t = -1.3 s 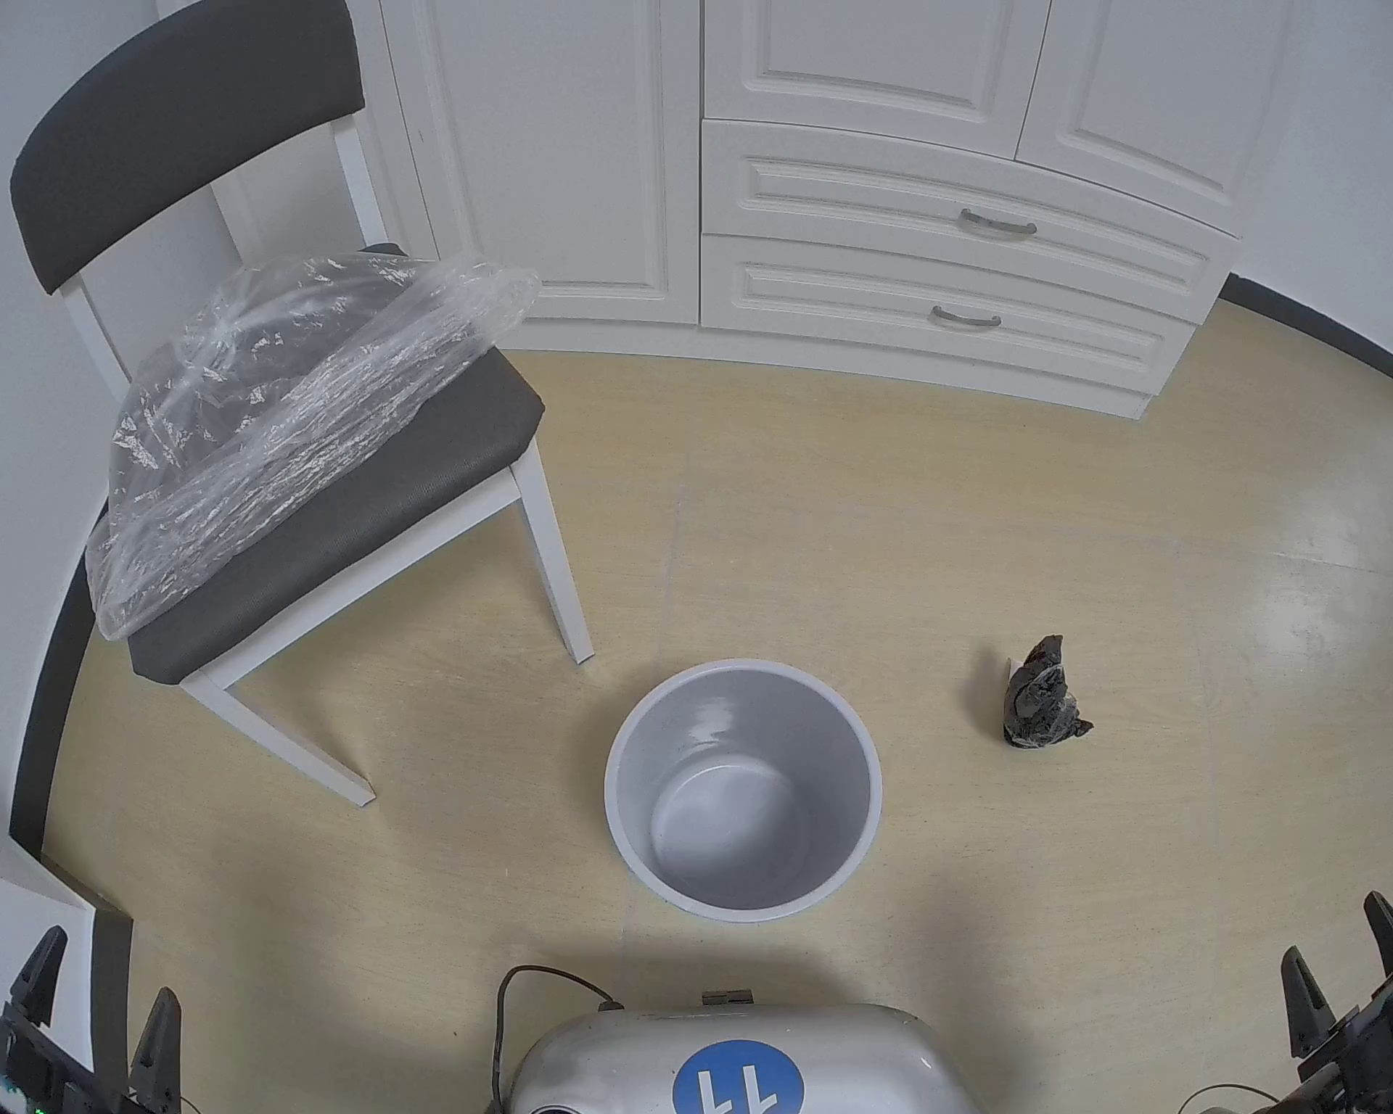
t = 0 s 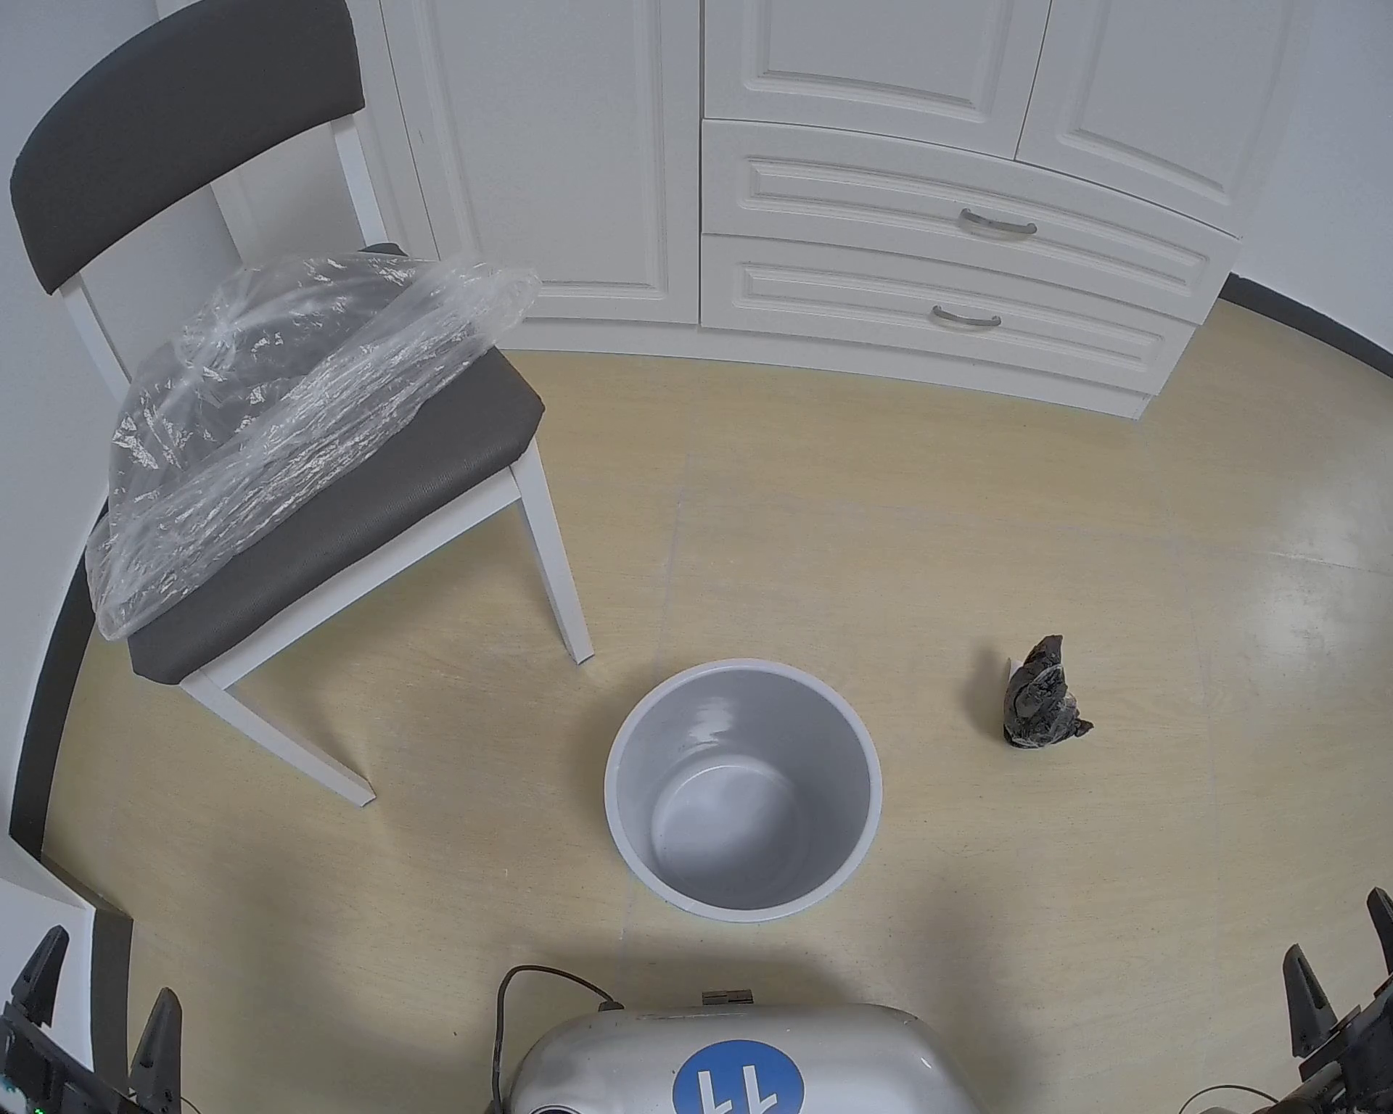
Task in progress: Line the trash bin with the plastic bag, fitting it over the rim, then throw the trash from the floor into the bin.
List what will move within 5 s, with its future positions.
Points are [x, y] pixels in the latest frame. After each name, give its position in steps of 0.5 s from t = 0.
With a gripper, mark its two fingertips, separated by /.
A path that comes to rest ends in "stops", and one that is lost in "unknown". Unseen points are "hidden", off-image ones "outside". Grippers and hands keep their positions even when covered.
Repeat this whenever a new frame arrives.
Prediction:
clear plastic bag: [285, 418] [285, 417] [285, 416] [285, 416] [285, 412] [285, 411] [285, 410] [285, 408] [285, 407] [287, 396] [287, 387]
robot's left gripper: [65, 933]/[168, 990] [26, 897]/[119, 956] outside/[79, 763] [5, 594]/[105, 615] [39, 587]/[131, 602] [30, 596]/[117, 607] [26, 583]/[110, 589] [21, 568]/[104, 569] [33, 581]/[115, 583] [3, 518]/[85, 510] outside/[69, 467]
robot's right gripper: [1295, 950]/[1372, 896] outside outside [1289, 473]/[1360, 508] [1187, 475]/[1275, 513] [1168, 491]/[1260, 525] [1168, 489]/[1260, 524] [1171, 486]/[1262, 521] [1169, 485]/[1260, 519] [1172, 476]/[1262, 512] [1176, 459]/[1264, 500]

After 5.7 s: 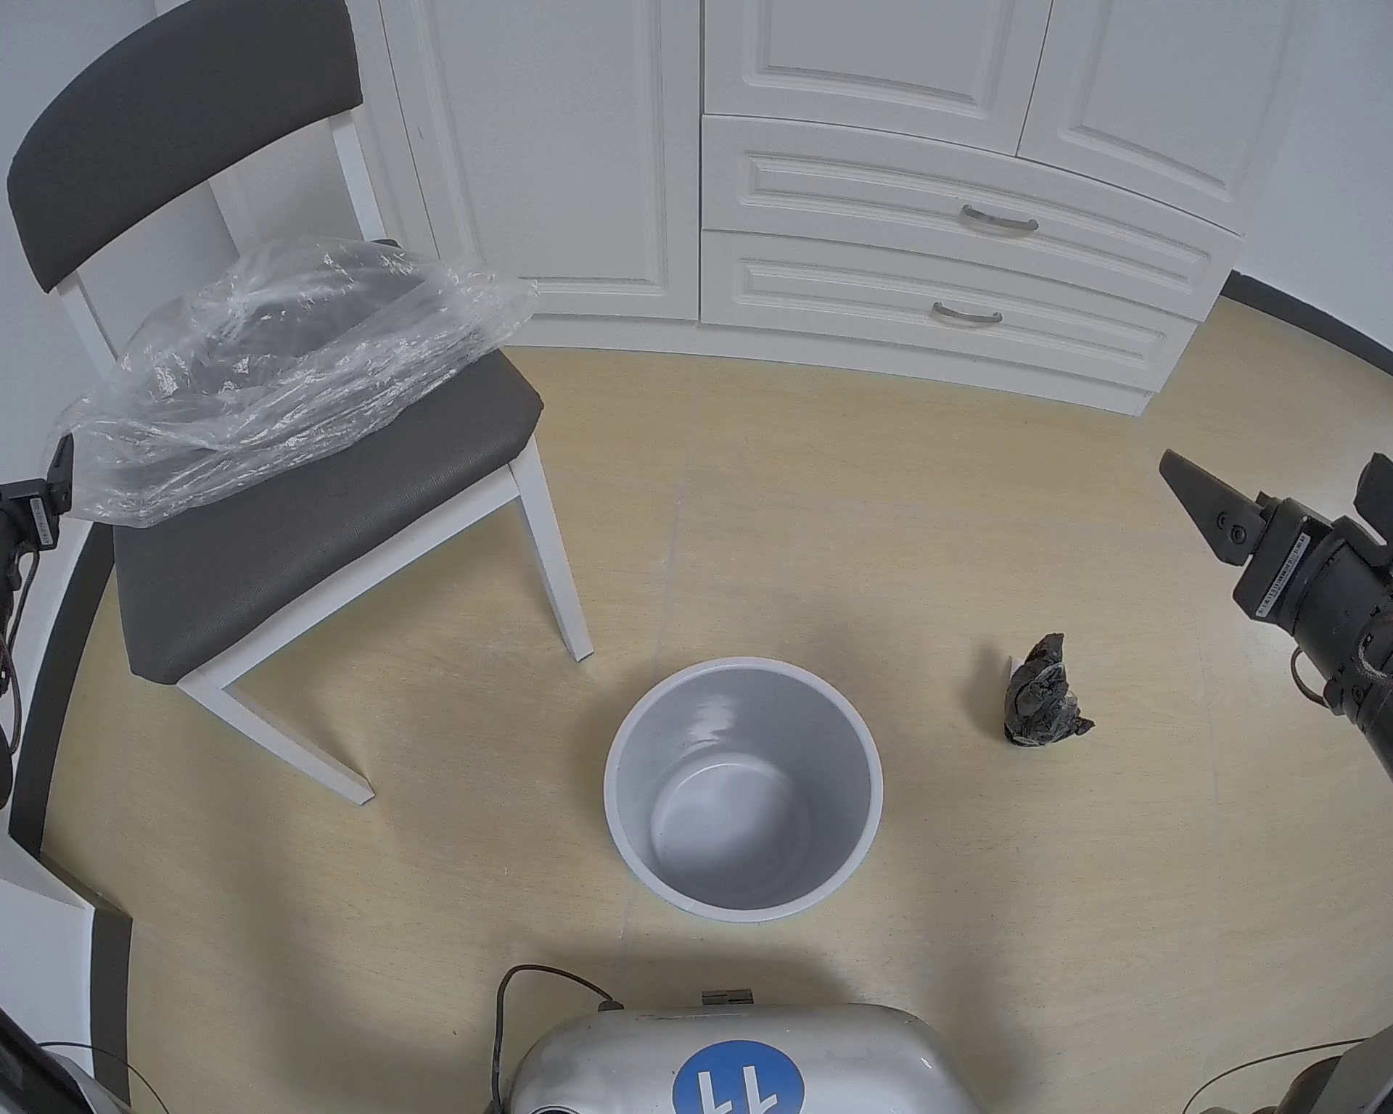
clear plastic bag: [285, 383] [272, 392] [279, 392] [298, 376] [361, 366] [386, 436] [416, 518] [428, 608] [439, 697] [416, 755] [357, 742]
robot's left gripper: outside/[60, 442] [18, 452]/[23, 451] [41, 429]/[46, 428] [84, 376]/[90, 375] [180, 370]/[186, 370] [218, 433]/[224, 437] [204, 491]/[210, 499] [186, 508]/[191, 518] [158, 527]/[161, 540] [104, 491]/[106, 503] [7, 454]/[4, 467]
robot's right gripper: [1172, 458]/[1261, 499] [1163, 467]/[1253, 505] [1116, 430]/[1230, 469] [1027, 515]/[1160, 520] [974, 598]/[1115, 579] [904, 619]/[1050, 604] [880, 644]/[1032, 621] [871, 755]/[1020, 710] [874, 757]/[1019, 717] [832, 891]/[965, 827] [716, 879]/[842, 849]

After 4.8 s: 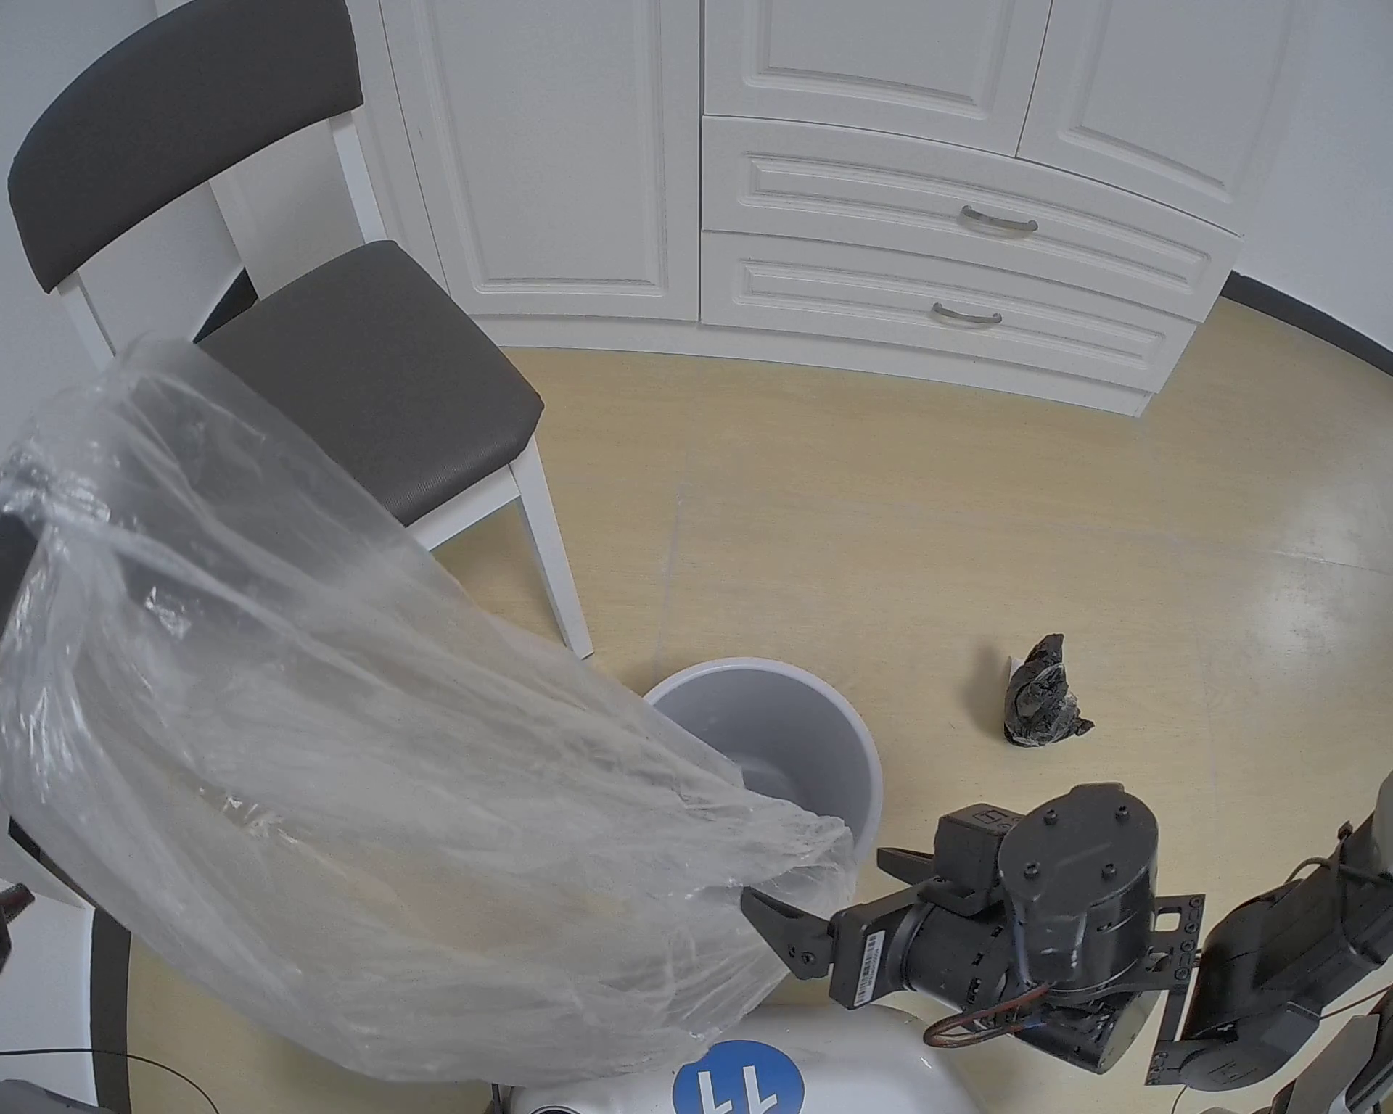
clear plastic bag: [370, 762] [337, 714] [337, 697] [337, 681] [333, 670] [330, 661] [350, 651] [390, 654] [509, 689] [608, 638] [717, 649]
robot's left gripper: [40, 472]/[39, 485] outside outside outside outside outside outside outside [137, 565]/[140, 577] [245, 663]/[251, 674] [386, 669]/[394, 675]
robot's right gripper: [754, 894]/[882, 855] [679, 829]/[798, 813] [675, 884]/[791, 861] [695, 832]/[813, 811] [719, 803]/[837, 785] [707, 814]/[824, 800] [718, 807]/[808, 799] [771, 774]/[777, 773] [855, 668]/[862, 667] [932, 542]/[939, 543] [1019, 448]/[1026, 451]

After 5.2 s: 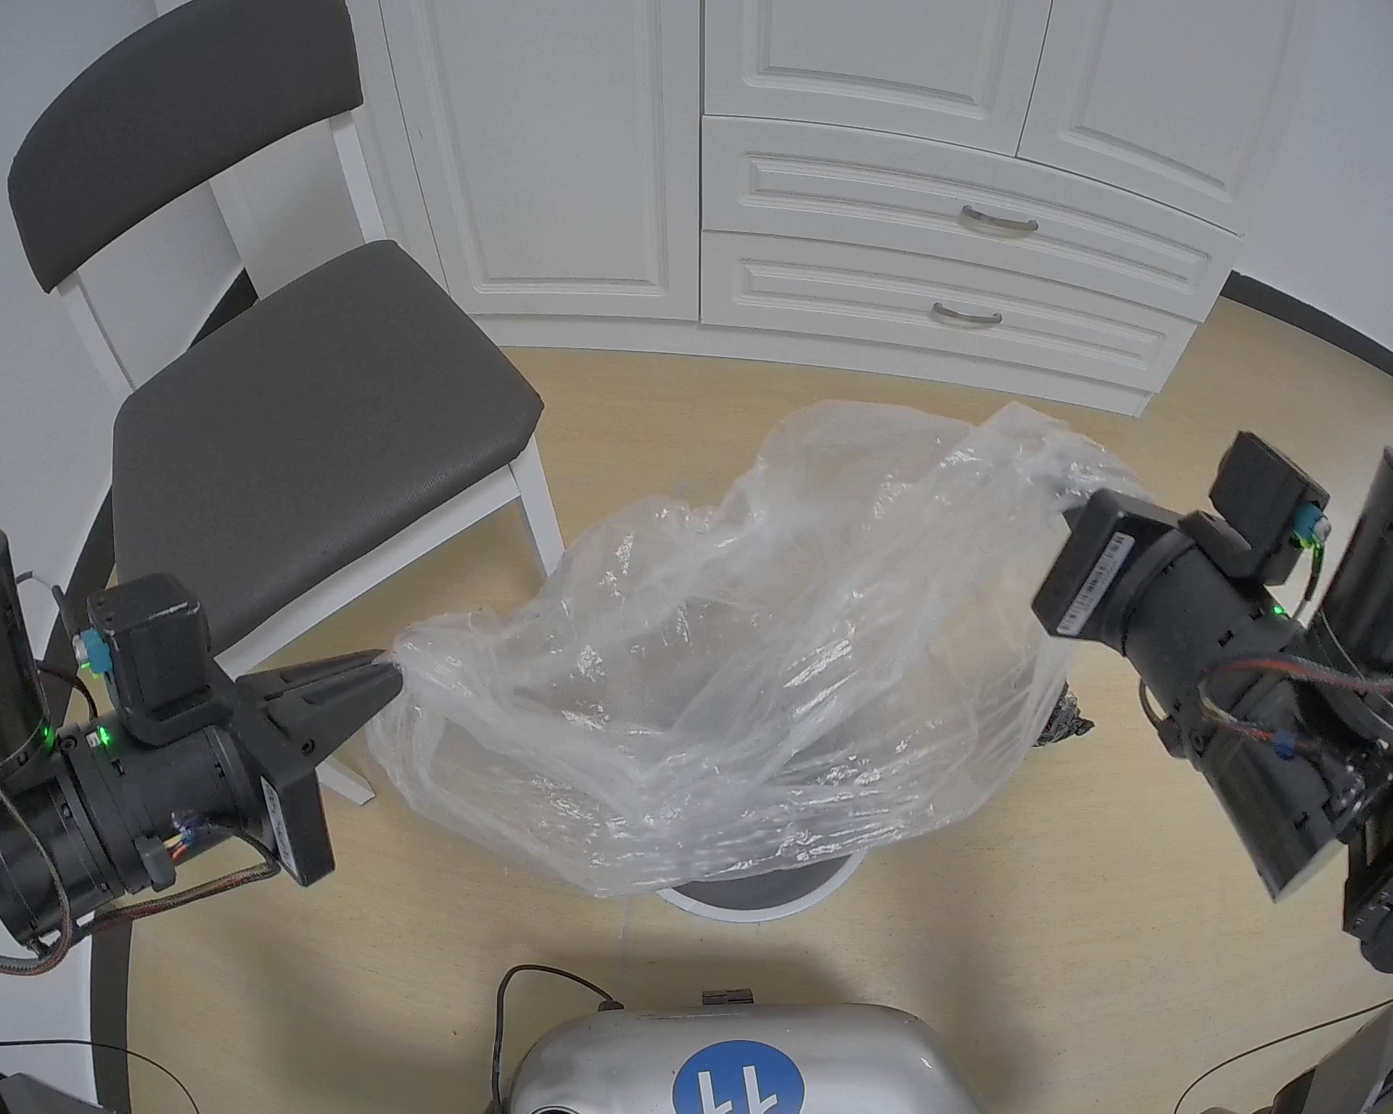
clear plastic bag: [762, 664] [784, 751] [794, 751] [784, 703] [784, 696] [788, 709] [805, 685] [866, 722] [860, 775] [784, 744] [779, 768]
robot's left gripper: [390, 665]/[397, 670] [362, 635]/[369, 640] [345, 616]/[352, 620] [324, 604]/[331, 608] [322, 605]/[329, 608] [297, 600]/[304, 603] [342, 573]/[349, 578] [540, 553]/[550, 560] [662, 683]/[671, 692] [644, 708]/[654, 716] [686, 715]/[696, 722]
robot's right gripper: [1059, 467]/[1067, 469] [1177, 654]/[1184, 650] [1205, 724]/[1211, 719] [1211, 733]/[1217, 728] [1217, 745]/[1224, 740] [1240, 736]/[1246, 732] [1240, 682]/[1246, 677] [1179, 715]/[1185, 709] [1078, 723]/[1086, 716] [1002, 696]/[1010, 694] [1003, 736]/[1010, 734]

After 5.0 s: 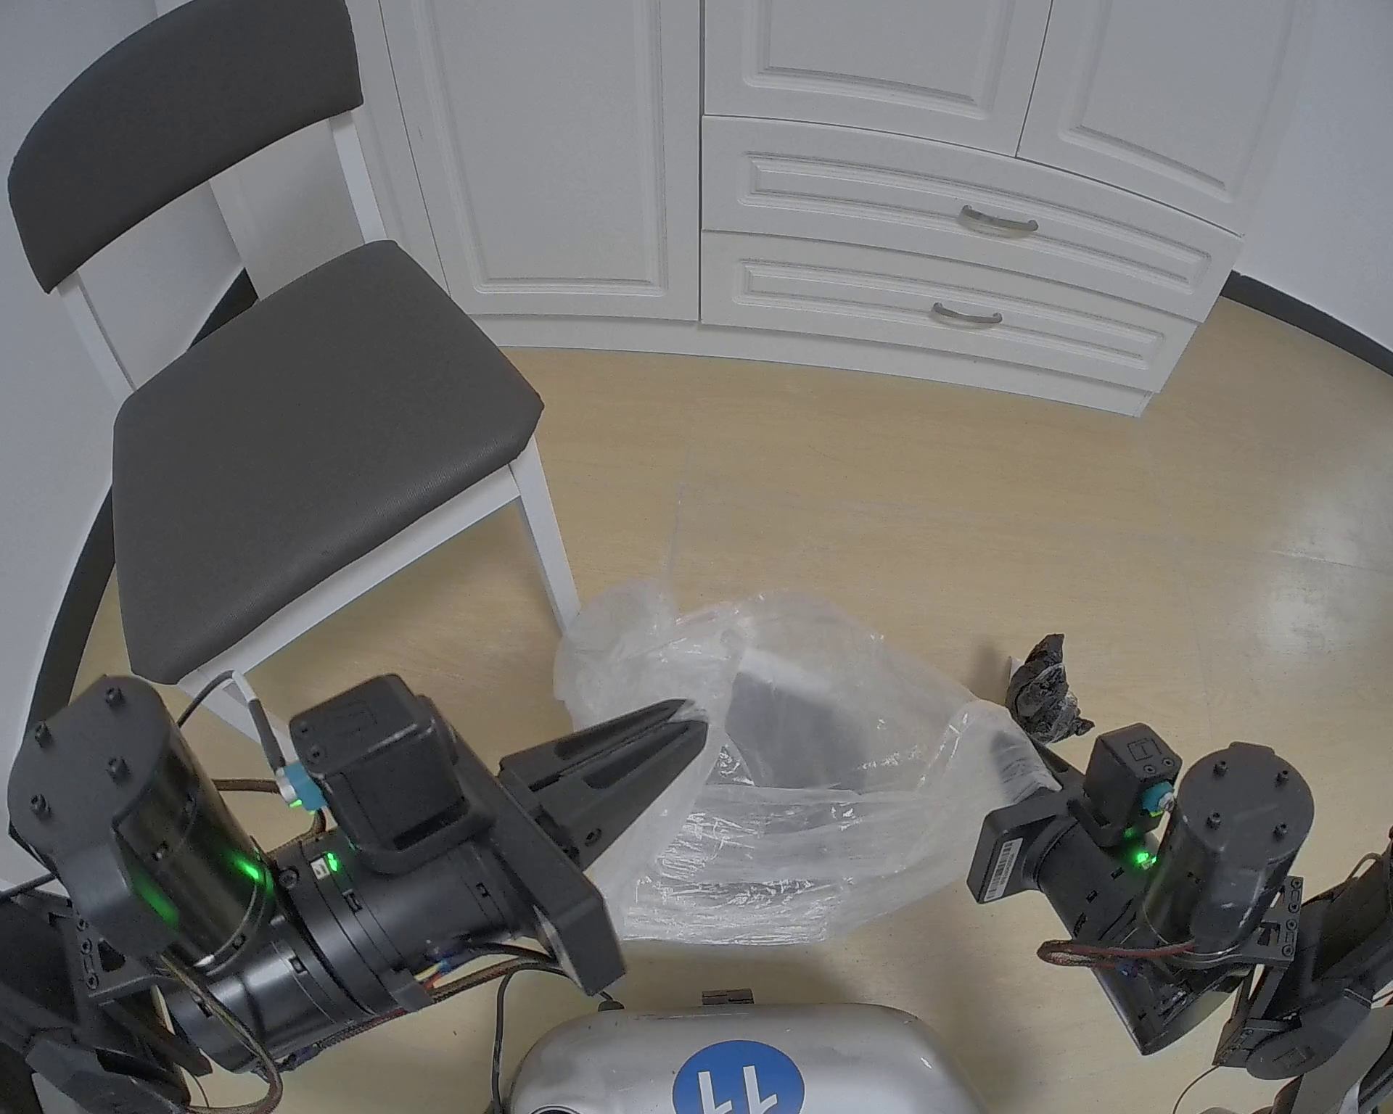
clear plastic bag: [779, 768] [768, 806] [756, 843] [744, 881] [749, 821] [751, 812] [749, 818] [744, 809] [752, 830] [760, 850] [765, 864]
robot's left gripper: [686, 715]/[696, 722] [708, 739]/[717, 745] [737, 780]/[745, 785] [709, 727]/[716, 731] [717, 679]/[725, 680] [770, 721]/[777, 722] [774, 760]/[780, 761] [704, 726]/[709, 727] [617, 714]/[622, 715] [563, 743]/[569, 745] [545, 779]/[550, 782]
robot's right gripper: [1003, 736]/[1010, 734] [1036, 774]/[1044, 772] [984, 785]/[991, 785] [905, 826]/[911, 826] [886, 755]/[892, 757] [884, 735]/[889, 738] [848, 779]/[852, 781] [890, 761]/[895, 762] [962, 809]/[968, 808] [993, 871]/[998, 869] [1008, 950]/[1013, 947]

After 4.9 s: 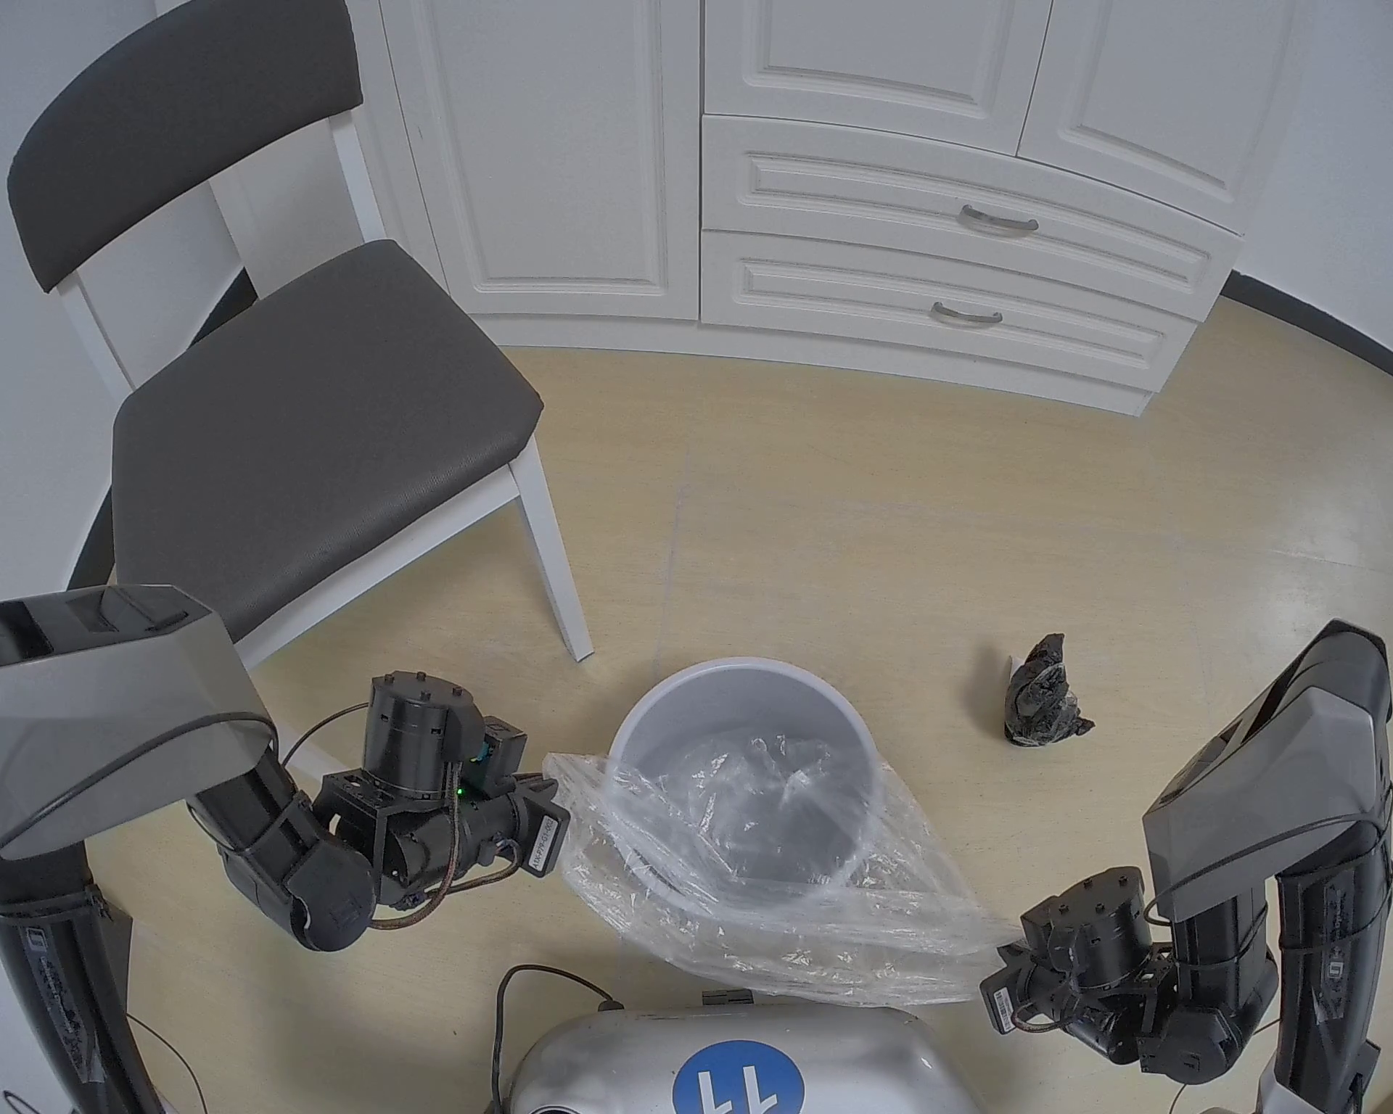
robot's left gripper: [544, 783]/[550, 786] [555, 744]/[560, 747] [562, 743]/[567, 746] [533, 749]/[538, 751] [519, 754]/[524, 757] [517, 752]/[522, 755] [522, 748]/[527, 751] [530, 747]/[536, 750] [537, 747]/[542, 750] [545, 747]/[551, 751] [505, 749]/[598, 816]
robot's right gripper: [1009, 945]/[1013, 942] [977, 922]/[982, 920] [985, 913]/[990, 911] [995, 927]/[1000, 925] [997, 926]/[1002, 924] [998, 926]/[1003, 924] [927, 959]/[1018, 910] [910, 945]/[1004, 886] [845, 884]/[957, 807] [757, 854]/[866, 765] [678, 881]/[782, 779]

